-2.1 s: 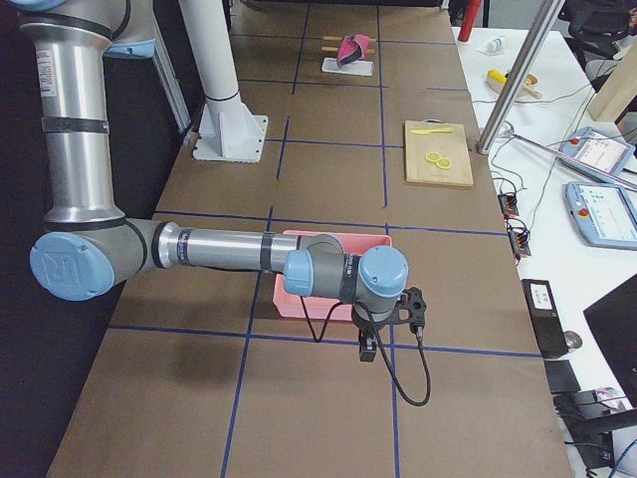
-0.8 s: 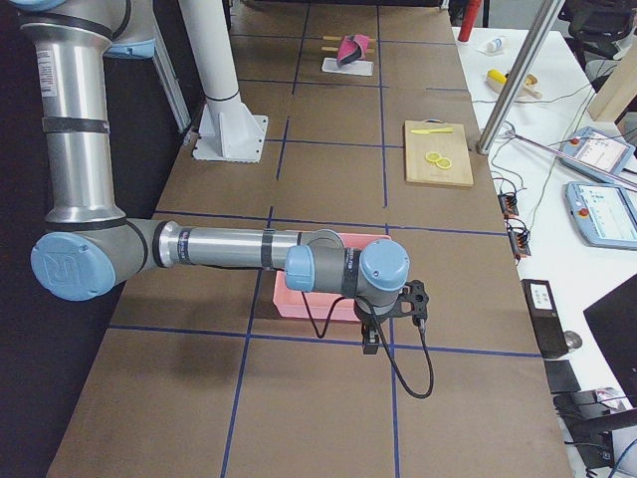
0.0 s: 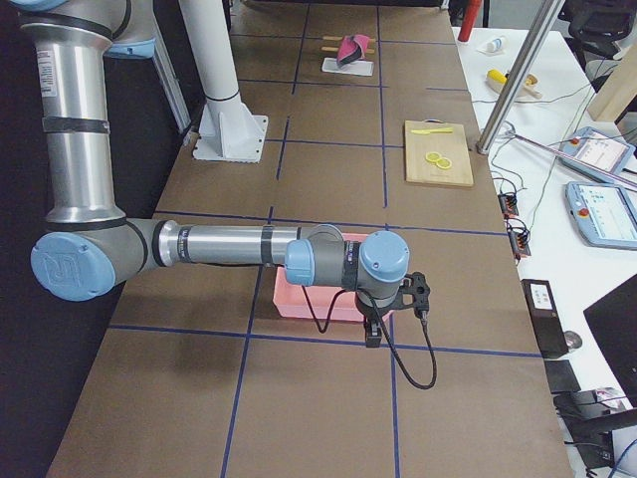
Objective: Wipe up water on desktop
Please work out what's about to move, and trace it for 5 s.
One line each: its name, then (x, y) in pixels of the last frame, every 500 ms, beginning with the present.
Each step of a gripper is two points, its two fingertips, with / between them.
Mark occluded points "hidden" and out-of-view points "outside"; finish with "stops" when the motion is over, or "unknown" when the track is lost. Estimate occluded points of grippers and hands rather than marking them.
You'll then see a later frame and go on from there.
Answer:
robot's left gripper: outside (365, 12)/(362, 18) (369, 29)/(368, 34) (367, 34)/(366, 39) (364, 35)/(363, 40) stops
robot's right gripper: (367, 302)/(369, 338) (368, 298)/(371, 334) (371, 288)/(376, 324) stops

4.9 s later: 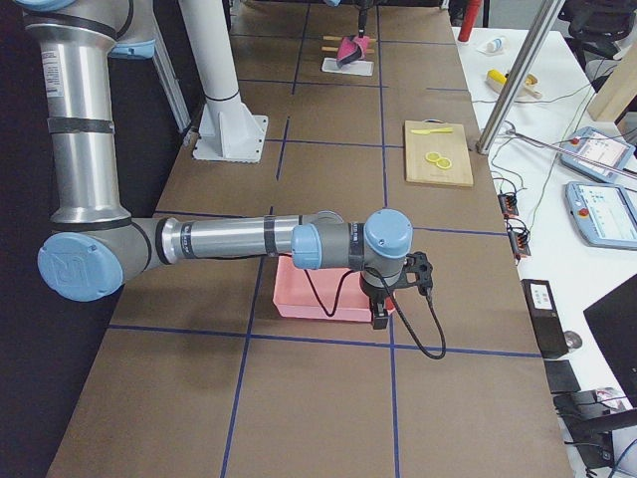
pink and grey cloth: (352, 49) (352, 49) (353, 43) (353, 36) (356, 34) (363, 39) (371, 45) (373, 52) (362, 64) (351, 76) (344, 83)
robot's left gripper: (359, 37)/(358, 40) (359, 38)/(358, 40) (358, 39)/(358, 40) (359, 31)/(359, 31) (358, 10)/(358, 10) (374, 8)/(374, 8) (379, 26)/(380, 26) (381, 40)/(381, 40) (367, 56)/(368, 56) (355, 66)/(356, 66) (351, 69)/(351, 69)
robot's right gripper: (370, 287)/(375, 321) (370, 287)/(375, 321) (370, 286)/(375, 321) (372, 287)/(379, 322) (378, 277)/(387, 310) (399, 209)/(410, 238) (380, 125)/(389, 150) (353, 102)/(366, 122) (337, 90)/(351, 108) (334, 84)/(348, 102) (329, 84)/(343, 101)

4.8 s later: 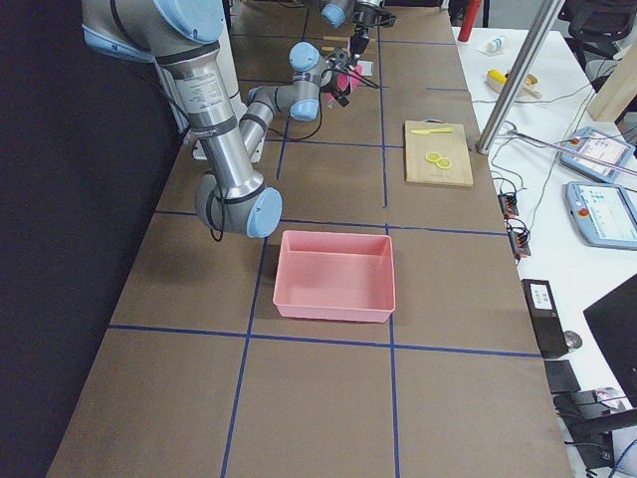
pink and grey cloth: (344, 83) (343, 83) (342, 83) (342, 84) (341, 85) (341, 85) (341, 85) (340, 90) (337, 97) (333, 101) (328, 112)
robot's left gripper: (352, 68)/(352, 68) (350, 70)/(350, 70) (350, 71)/(350, 71) (349, 72)/(350, 72) (349, 73)/(349, 73) (349, 73)/(349, 73) (349, 73)/(349, 73) (347, 72)/(351, 72) (347, 68)/(355, 69) (362, 57)/(373, 56) (389, 32)/(397, 30)
robot's right gripper: (332, 84)/(346, 102) (327, 84)/(341, 101) (326, 82)/(340, 99) (324, 81)/(338, 98) (324, 81)/(338, 98) (331, 86)/(334, 91) (332, 87)/(333, 88) (332, 86)/(333, 86) (333, 85)/(333, 86) (331, 91)/(332, 91) (326, 100)/(327, 100)

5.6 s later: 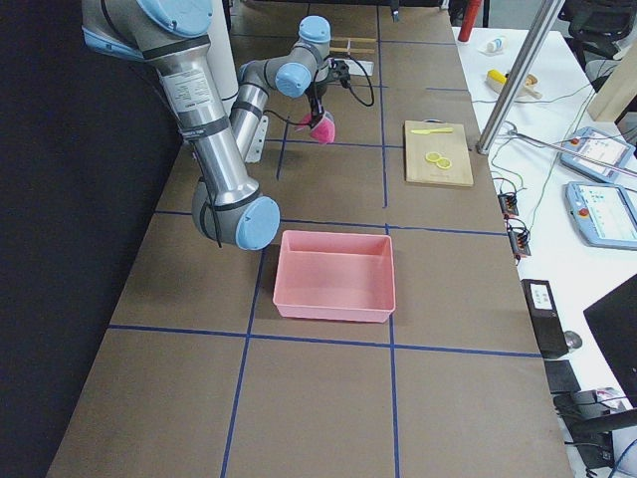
pink and grey cloth: (320, 127) (323, 146) (326, 164) (330, 180) (340, 184) (350, 189) (342, 182) (324, 170) (324, 166) (349, 176) (375, 186)
robot's left gripper: (391, 18)/(393, 23) (380, 16)/(381, 24) (377, 15)/(378, 24) (376, 14)/(377, 22) (372, 10)/(372, 19) (369, 3)/(366, 13) stops
robot's right gripper: (312, 118)/(313, 118) (313, 141)/(313, 141) (318, 164)/(318, 165) (336, 182)/(336, 183) (364, 201)/(364, 201) (358, 193)/(358, 194) (315, 164)/(315, 165) (300, 158)/(300, 158) (329, 179)/(329, 179) (364, 196)/(364, 196) (373, 184)/(373, 185)

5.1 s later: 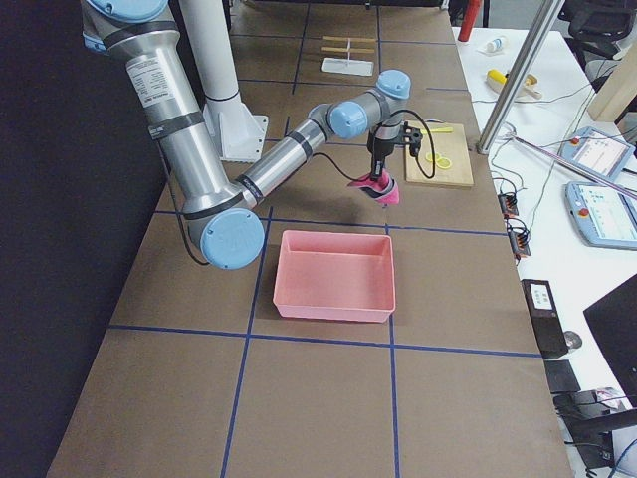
pink and grey cloth: (378, 187) (370, 206) (359, 233) (351, 259) (346, 283) (343, 295) stops
robot's left gripper: (369, 1)/(366, 11) (369, 1)/(366, 11) (369, 1)/(366, 12) (368, 1)/(365, 12) (367, 2)/(365, 13) (366, 3)/(363, 14) outside/(358, 7) outside outside stops
robot's right gripper: (373, 181)/(373, 182) (371, 193)/(371, 194) (350, 235)/(350, 236) (344, 235)/(346, 247) (348, 243)/(349, 277) (351, 280)/(351, 317) (350, 286)/(350, 323) (349, 292)/(349, 328) (348, 295)/(348, 331) (346, 303)/(345, 340) (345, 309)/(343, 345)

